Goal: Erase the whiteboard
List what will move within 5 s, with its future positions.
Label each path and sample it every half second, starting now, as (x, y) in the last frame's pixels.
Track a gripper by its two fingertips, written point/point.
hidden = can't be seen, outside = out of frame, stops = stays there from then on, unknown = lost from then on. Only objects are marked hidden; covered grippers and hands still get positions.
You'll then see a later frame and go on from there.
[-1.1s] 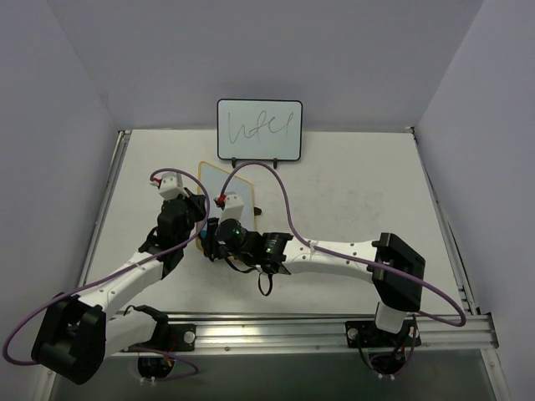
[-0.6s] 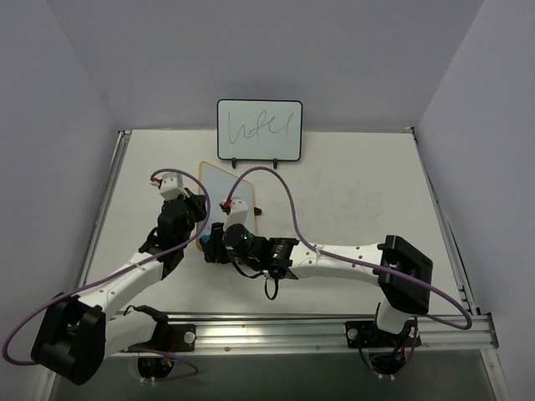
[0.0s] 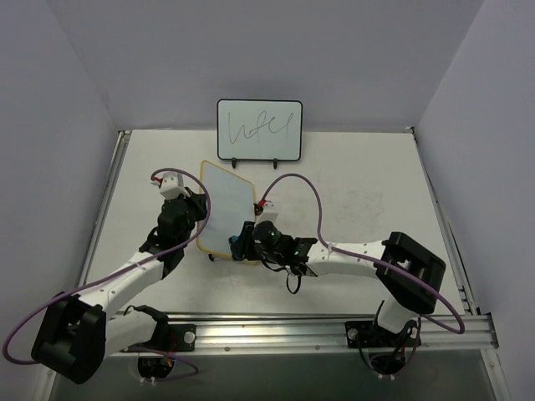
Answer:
blue bone-shaped eraser: (236, 246) (244, 243) (250, 242) stops
robot's left gripper: (205, 197)/(205, 197) (204, 199)/(205, 199) (205, 199)/(205, 199) (200, 203)/(210, 200) (197, 208)/(211, 202) (191, 214)/(207, 206) (186, 212)/(204, 202) (176, 204)/(194, 193) stops
robot's right gripper: (233, 249)/(237, 249) (243, 244)/(247, 244) (247, 242)/(251, 243) (247, 243)/(251, 243) (246, 243)/(250, 243) (246, 243)/(250, 244) (246, 244)/(250, 244) (246, 244)/(250, 244) (246, 243)/(250, 244) (249, 243)/(253, 243) (251, 242)/(255, 242)

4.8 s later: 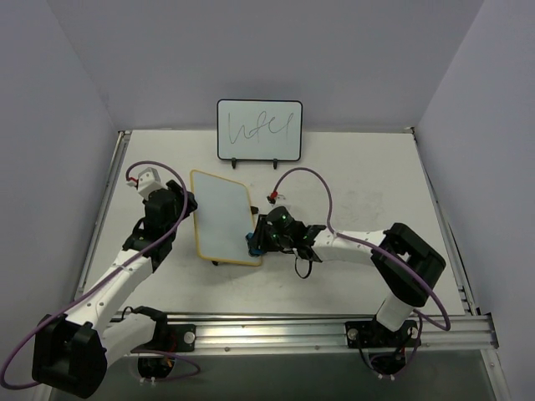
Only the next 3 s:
blue bone-shaped eraser: (253, 243) (251, 242) (273, 214) (305, 202) (314, 199) stops
robot's left gripper: (177, 202)/(191, 193) (178, 202)/(192, 193) (175, 204)/(190, 194) (171, 195)/(189, 185) (173, 194)/(193, 187) (172, 195)/(193, 189) (171, 191)/(195, 188)
robot's right gripper: (250, 242)/(254, 242) (248, 243)/(252, 243) (263, 214)/(267, 214) (310, 198)/(314, 200) (306, 192)/(323, 197) (313, 163)/(339, 171) (331, 165)/(360, 172)

